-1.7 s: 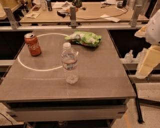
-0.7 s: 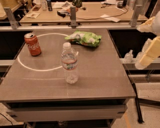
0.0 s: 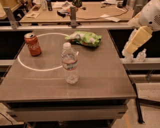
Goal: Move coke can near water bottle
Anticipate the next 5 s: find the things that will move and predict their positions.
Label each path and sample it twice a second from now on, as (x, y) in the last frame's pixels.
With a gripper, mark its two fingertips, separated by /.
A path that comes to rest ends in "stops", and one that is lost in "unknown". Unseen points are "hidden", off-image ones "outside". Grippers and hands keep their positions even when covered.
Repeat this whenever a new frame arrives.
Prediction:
robot gripper: (125, 54)/(129, 23) (111, 50)/(120, 25) (103, 47)/(114, 26) (97, 43)/(108, 27) (89, 41)/(100, 26) (78, 40)/(88, 26) (68, 39)/(77, 26) (60, 39)/(68, 26) (53, 41)/(62, 28) (47, 42)/(56, 29) (41, 41)/(49, 29)

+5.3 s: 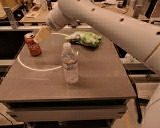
red coke can: (33, 45) (33, 45) (33, 45) (33, 45) (33, 45) (33, 45) (32, 46) (35, 46) (36, 46) (40, 43) (49, 36)
robot gripper: (36, 41)/(43, 29) (32, 41)/(39, 29) (28, 42)/(34, 31) (25, 45)/(31, 33) (25, 46)/(30, 34) (26, 46)/(30, 36) (27, 47)/(31, 38) (30, 47)/(34, 38) (31, 47)/(34, 38) (35, 45)/(38, 36) (43, 38)/(47, 29)

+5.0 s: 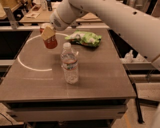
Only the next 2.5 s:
red coke can: (49, 36) (57, 38) (65, 48) (68, 56) (64, 56) (60, 56)
clear water bottle: (70, 64) (70, 64) (70, 65) (81, 84) hidden hidden
robot gripper: (43, 38)/(47, 29) (51, 39)/(55, 29) (58, 48)/(62, 39) (61, 56)/(65, 46) (57, 57)/(61, 47) (53, 56)/(58, 47)

